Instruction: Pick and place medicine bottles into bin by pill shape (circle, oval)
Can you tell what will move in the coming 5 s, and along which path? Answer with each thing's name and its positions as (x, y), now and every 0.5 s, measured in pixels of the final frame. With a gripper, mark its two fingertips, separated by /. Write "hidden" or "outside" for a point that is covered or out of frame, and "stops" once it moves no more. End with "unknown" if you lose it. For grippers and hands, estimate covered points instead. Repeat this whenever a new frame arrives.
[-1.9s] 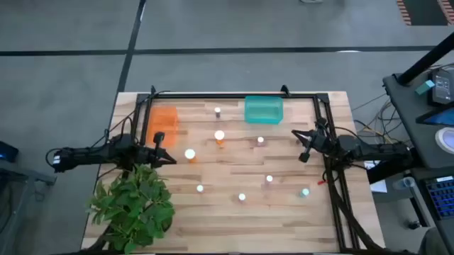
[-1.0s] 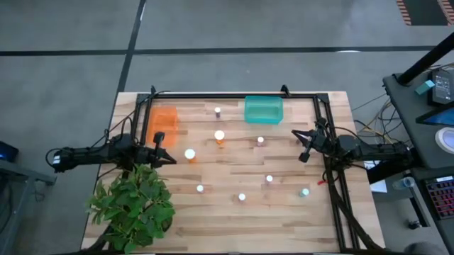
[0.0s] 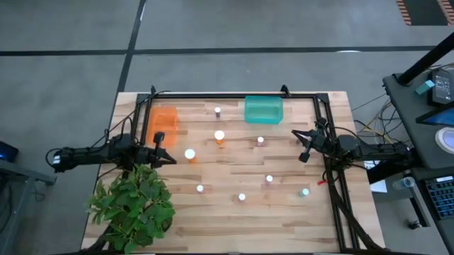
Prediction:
robot's left gripper: (179, 165)/(179, 165) (179, 165)/(179, 165) (179, 165)/(179, 165) (179, 165)/(179, 165) (176, 161)/(176, 161) (173, 158)/(173, 158) (169, 156)/(169, 156) (162, 151)/(162, 151) (178, 125)/(178, 125) (206, 120)/(206, 120) (228, 121)/(228, 122)
robot's right gripper: (289, 134)/(289, 134) (289, 134)/(289, 134) (289, 134)/(289, 134) (289, 134)/(289, 134) (289, 134)/(289, 134) (289, 133)/(289, 133) (292, 127)/(292, 127) (298, 123)/(298, 123) stops

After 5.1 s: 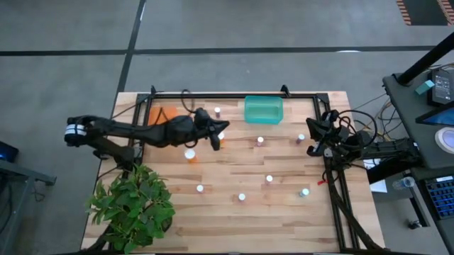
robot's left gripper: (230, 123)/(230, 124) (229, 133)/(229, 133) (225, 135)/(226, 136) (221, 130)/(224, 138) (218, 125)/(222, 137) (214, 124)/(219, 135) (215, 124)/(220, 135) (218, 129)/(223, 140) (218, 130)/(223, 140) stops

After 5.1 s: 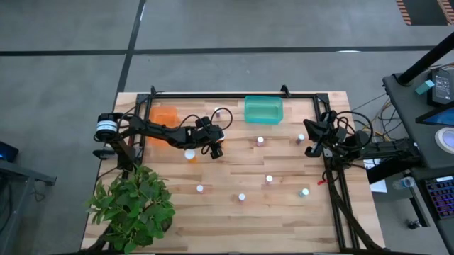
orange pill bottle with white cap: (220, 137) (221, 138) (229, 132) (240, 119) (246, 108) (257, 104) (263, 102) (261, 102) (258, 103) (255, 106) (253, 107)
robot's left gripper: (219, 132)/(222, 140) (219, 133)/(222, 140) (229, 127)/(232, 135) (241, 111)/(245, 119) (246, 100)/(250, 108) (253, 98)/(258, 106) (263, 95)/(267, 103) (259, 96)/(262, 103) (255, 101)/(259, 107) (253, 102)/(258, 109) (249, 101)/(254, 107)

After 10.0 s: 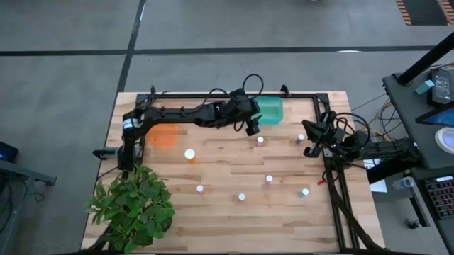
robot's left gripper: (256, 103)/(260, 114) (243, 108)/(247, 119) (224, 107)/(229, 118) (211, 107)/(217, 119) (205, 104)/(211, 114) (202, 102)/(209, 113) (196, 98)/(203, 108) (194, 94)/(201, 103) stops
robot's right gripper: (294, 125)/(294, 125) (294, 124)/(294, 124) (292, 124)/(292, 124) (288, 125)/(288, 125) (284, 124)/(284, 124) (271, 128)/(271, 128) (263, 129)/(263, 129) (254, 123)/(254, 123) (265, 139)/(265, 139) (266, 143)/(267, 140) (262, 143)/(268, 136)

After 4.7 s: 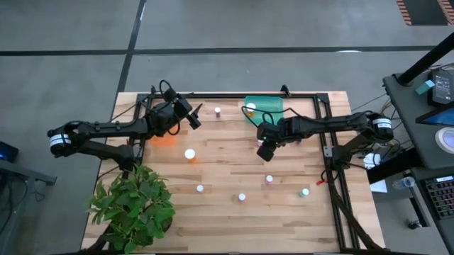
robot's right gripper: (265, 145)/(268, 140) (257, 143)/(264, 136) (258, 141)/(266, 134) (258, 140)/(266, 134) (256, 140)/(264, 134) (255, 140)/(263, 135) (255, 140)/(262, 135) (255, 140)/(262, 135) (257, 139)/(264, 135) stops

